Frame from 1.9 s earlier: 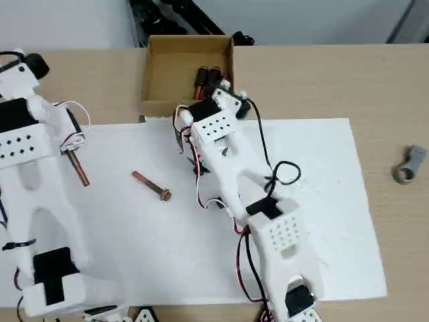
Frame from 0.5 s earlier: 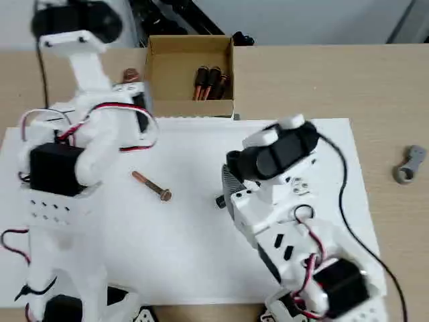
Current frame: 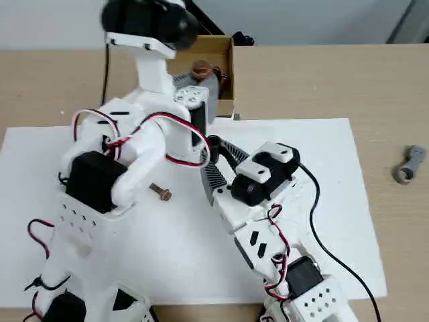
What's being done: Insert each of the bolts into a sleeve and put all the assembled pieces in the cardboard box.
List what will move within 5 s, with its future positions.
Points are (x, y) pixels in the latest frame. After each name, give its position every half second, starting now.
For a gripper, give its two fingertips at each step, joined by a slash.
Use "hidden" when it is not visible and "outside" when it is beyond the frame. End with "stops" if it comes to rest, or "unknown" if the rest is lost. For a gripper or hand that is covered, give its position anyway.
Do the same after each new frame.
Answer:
copper bolt: (202, 81) (204, 101) (209, 125) hidden hidden hidden hidden hidden (160, 80) (158, 80) (156, 80)
black sleeve: (213, 148) (210, 152) hidden hidden hidden (200, 48) (198, 55) hidden (158, 76) stops
left gripper: (194, 74)/(214, 74) (196, 95)/(215, 96) (201, 119)/(219, 121) (182, 122)/(204, 123) (147, 110)/(177, 108) (113, 99)/(149, 93) (122, 112)/(150, 112) (133, 140)/(154, 151) (138, 168)/(145, 192) (144, 171)/(148, 195) (149, 173)/(151, 198)
right gripper: (203, 149)/(220, 140) (199, 152)/(216, 142) (201, 152)/(218, 143) (199, 127)/(216, 120) (195, 87)/(211, 81) (191, 47)/(206, 43) (189, 55)/(208, 52) (194, 54)/(224, 51) (216, 45)/(240, 42) (256, 46)/(274, 43) (296, 48)/(308, 44)

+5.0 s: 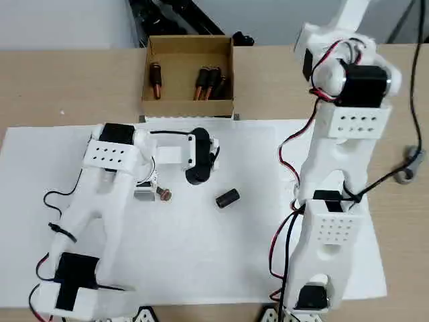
copper bolt: (152, 186) (152, 186) hidden hidden hidden hidden hidden hidden (100, 180) (100, 180) (97, 169)
black sleeve: (227, 199) (227, 199) (227, 193) (227, 189) (228, 190) (228, 190) (228, 191) (227, 191) (225, 189) (218, 180) (216, 149)
white paper sheet: (173, 212) (173, 212) (173, 207) (173, 202) (174, 202) (173, 202) (171, 203) (170, 204) (168, 205) (166, 207) (165, 207)
left gripper: (149, 173)/(151, 198) (154, 178)/(155, 201) (156, 180)/(157, 196) (154, 178)/(155, 190) (131, 175)/(135, 185) (100, 171)/(108, 178) (97, 172)/(108, 177) (95, 173)/(108, 176) (94, 174)/(108, 175) (94, 174)/(108, 175) (89, 162)/(105, 163)
right gripper: (296, 48)/(308, 44) (294, 50)/(306, 46) (294, 51)/(305, 46) (289, 53)/(301, 48) (271, 74)/(286, 69) (249, 115)/(266, 108) (239, 146)/(252, 137) (228, 178)/(238, 166) (220, 194)/(228, 180) (214, 186)/(223, 173) (209, 154)/(222, 143)

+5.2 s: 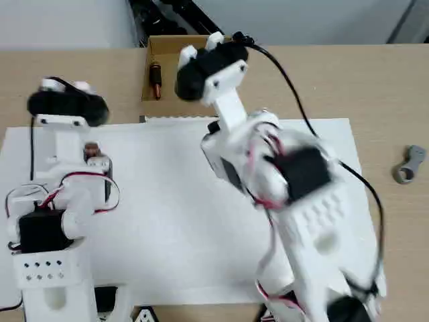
copper bolt: (95, 162) (128, 135) (162, 109) (183, 104) (195, 113) (203, 119) (207, 122) (208, 154) (206, 158) (212, 109) hidden
black sleeve: (217, 129) (211, 142) (205, 155) (204, 160) (206, 160) (206, 160) hidden (206, 162) (204, 162) (209, 104) (199, 55)
left gripper: (86, 154)/(103, 154) (119, 129)/(138, 129) (152, 103)/(172, 103) (173, 99)/(193, 99) (186, 107)/(205, 108) (195, 114)/(213, 115) (198, 117)/(216, 119) (201, 148)/(219, 152) (158, 144)/(190, 156) (88, 132)/(109, 132) (78, 139)/(84, 140)
right gripper: (206, 134)/(223, 125) (200, 144)/(216, 134) (194, 153)/(210, 143) (193, 157)/(209, 147) (195, 158)/(212, 148) (197, 159)/(213, 150) (198, 159)/(214, 151) (197, 158)/(214, 150) (192, 156)/(212, 146) (198, 97)/(216, 93) (187, 48)/(204, 46)

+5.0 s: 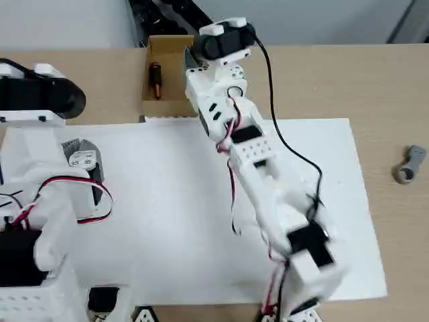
black sleeve: (199, 55) (190, 77) (181, 95) (176, 98) stops
left gripper: (78, 139)/(84, 140) (78, 139)/(84, 140) (78, 139)/(85, 140) (77, 151)/(84, 151) (82, 173)/(89, 174) (90, 187)/(97, 188) (97, 194)/(103, 195) (101, 202)/(107, 202) (103, 206)/(109, 207) stops
right gripper: (187, 48)/(204, 46) (192, 51)/(212, 49) (197, 53)/(220, 51) (206, 56)/(225, 53) (227, 102)/(240, 97) (243, 152)/(252, 147) (252, 188)/(258, 186) (249, 207)/(255, 204) (245, 216)/(251, 212) stops

